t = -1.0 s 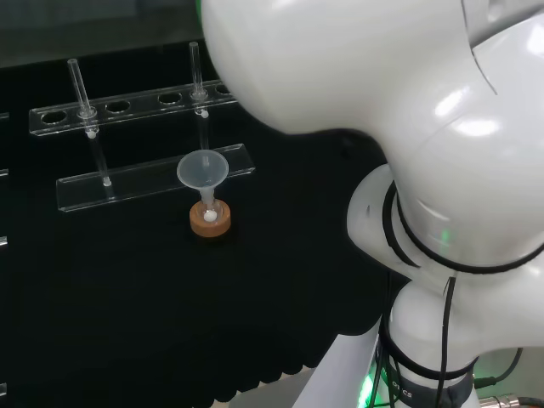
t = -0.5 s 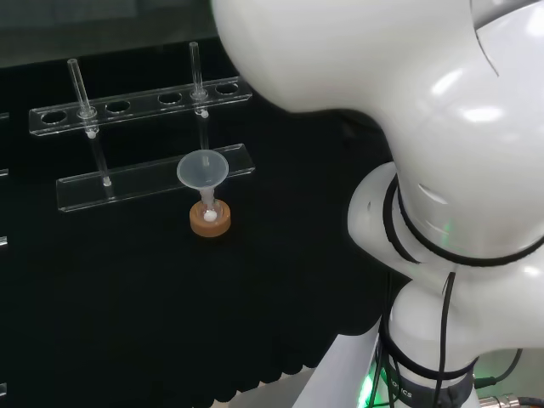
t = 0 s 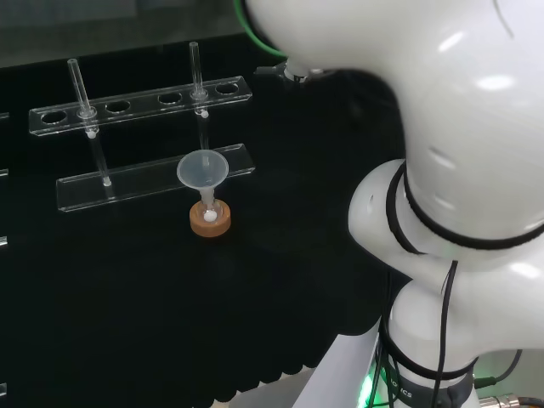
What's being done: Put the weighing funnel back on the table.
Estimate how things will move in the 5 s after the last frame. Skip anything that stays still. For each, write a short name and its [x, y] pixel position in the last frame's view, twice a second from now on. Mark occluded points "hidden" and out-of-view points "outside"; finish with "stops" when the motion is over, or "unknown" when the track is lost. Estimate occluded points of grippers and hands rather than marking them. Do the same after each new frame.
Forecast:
clear glass weighing funnel: [284, 72] [300, 72] [302, 79] [303, 86] [307, 102] [308, 114] [304, 122] [300, 127] [296, 132] [295, 138] [294, 141]
robot's hand: [303, 74] [318, 76] [314, 86] [318, 86] [322, 110] [326, 117] [319, 128] [313, 131] [309, 136] [308, 144] [307, 145]

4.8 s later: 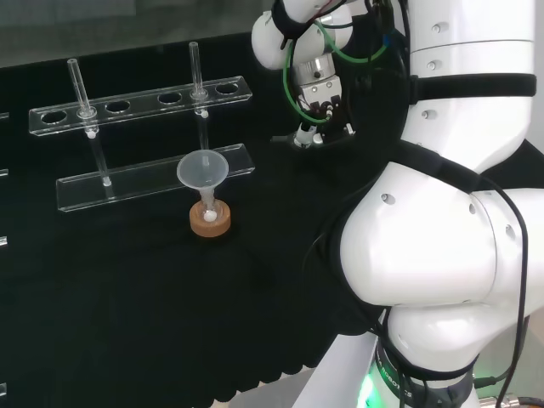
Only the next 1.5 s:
robot's hand: [307, 145] [308, 146] [303, 135] [302, 120]

